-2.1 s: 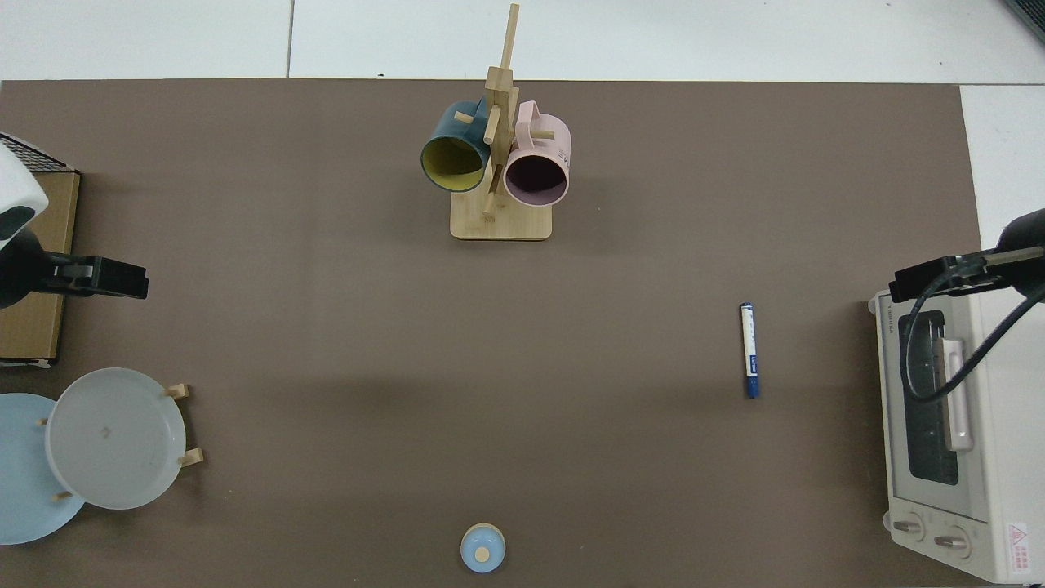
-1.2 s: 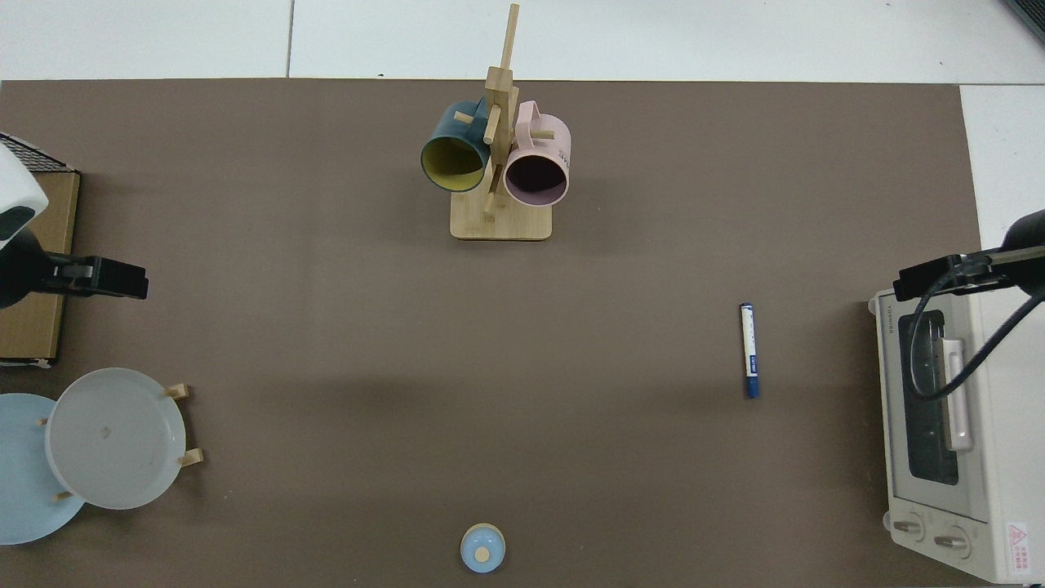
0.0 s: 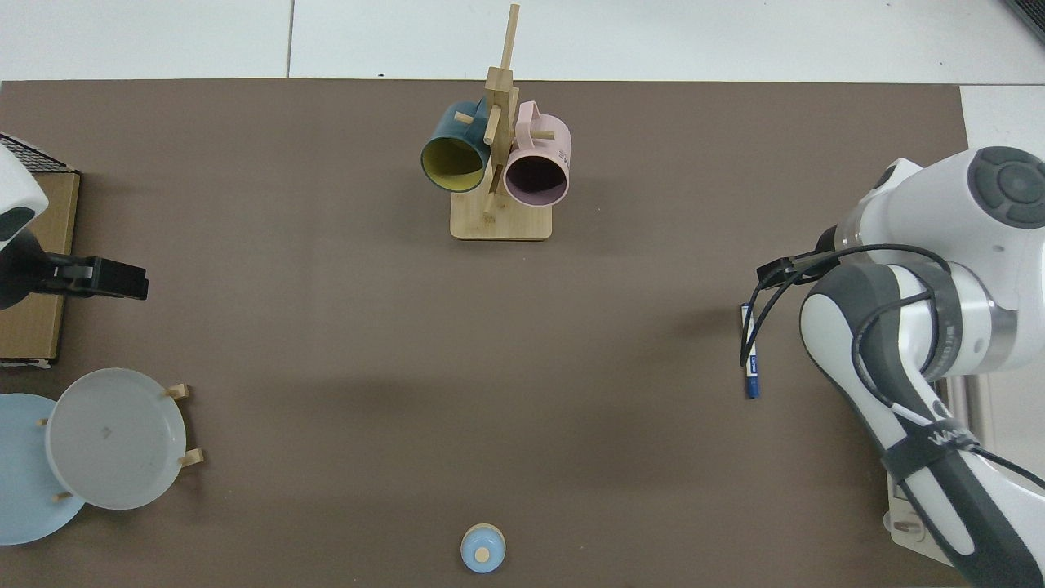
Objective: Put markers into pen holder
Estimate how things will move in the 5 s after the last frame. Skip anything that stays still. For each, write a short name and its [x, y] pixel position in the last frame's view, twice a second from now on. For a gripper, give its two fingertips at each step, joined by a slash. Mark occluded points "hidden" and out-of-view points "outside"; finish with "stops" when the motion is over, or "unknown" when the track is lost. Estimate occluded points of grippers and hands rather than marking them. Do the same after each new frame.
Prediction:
white marker with blue cap: [749, 351] [749, 351] hidden hidden hidden [733, 345] [670, 332] [558, 332] [457, 343] [406, 328] [383, 316]
robot's left gripper: [141, 290]/[53, 286] [141, 290]/[53, 286] [141, 289]/[53, 285] [141, 289]/[53, 285] [142, 295]/[54, 291] [144, 304]/[57, 300] [154, 306]/[68, 298] [221, 327]/[142, 300] [280, 350]/[218, 312] [294, 345]/[256, 284] [275, 336]/[259, 255]
robot's right gripper: [828, 275]/[766, 286] [802, 315]/[745, 322] [784, 320]/[727, 320] [776, 321]/[730, 321] [758, 322]/[744, 322] [733, 319]/[723, 316] [661, 302]/[652, 296] [563, 307]/[555, 297] [474, 331]/[468, 319] [447, 324]/[444, 311] [431, 319]/[429, 305]

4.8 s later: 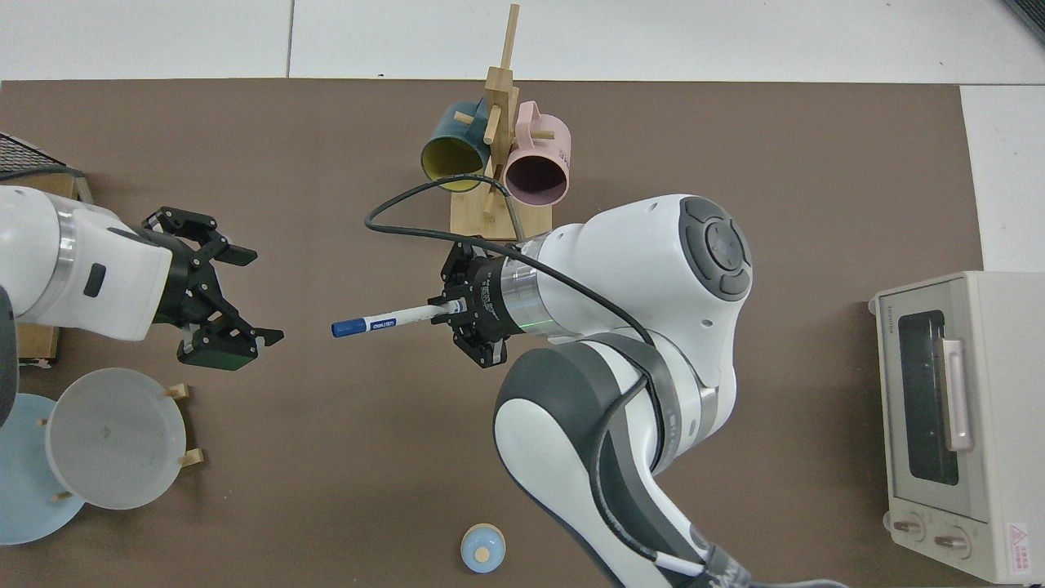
white marker with blue cap: [390, 320] [374, 312] [372, 317] [367, 321] [364, 321] [327, 323] [207, 305] [66, 268] hidden hidden hidden
robot's left gripper: [275, 334]/[252, 258] [306, 351]/[301, 265] [336, 378]/[335, 294] [338, 338]/[339, 313] [335, 329]/[336, 313] [292, 332]/[293, 316] [161, 315]/[159, 300] [17, 276]/[15, 260] outside outside outside
robot's right gripper: [437, 319]/[435, 305] [419, 318]/[418, 304] [410, 323]/[409, 310] [408, 326]/[406, 313] [405, 325]/[404, 311] [422, 350]/[413, 280] [526, 366]/[478, 309] [696, 327]/[623, 293] [847, 285]/[767, 275] [947, 285]/[864, 291] [944, 285]/[861, 292]

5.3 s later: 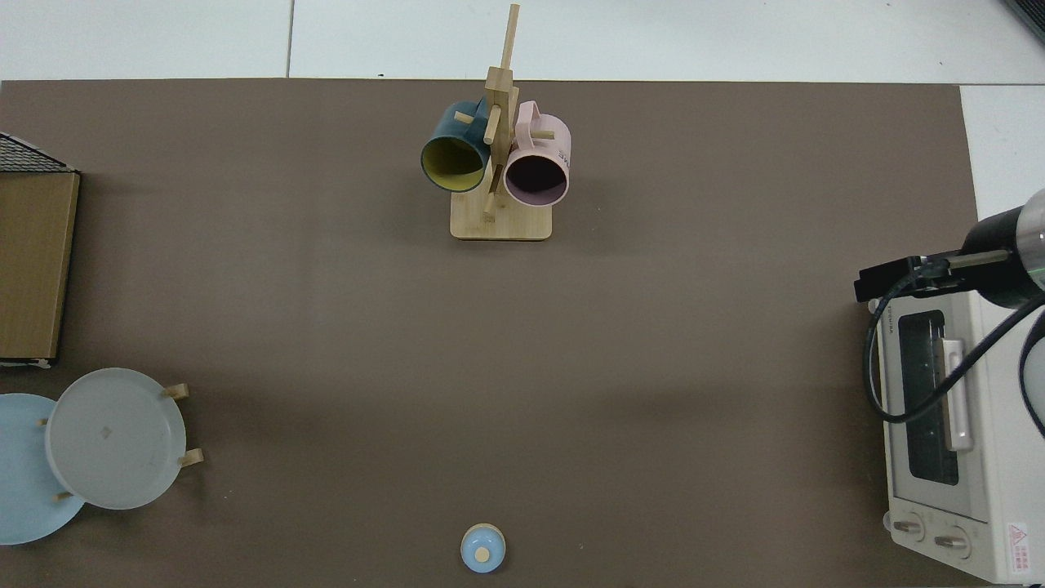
robot's left gripper: outside outside outside outside outside outside [195, 260]/[148, 196] [245, 262]/[179, 226] [211, 222]/[138, 182] [181, 237]/[92, 230] [168, 286]/[82, 290]

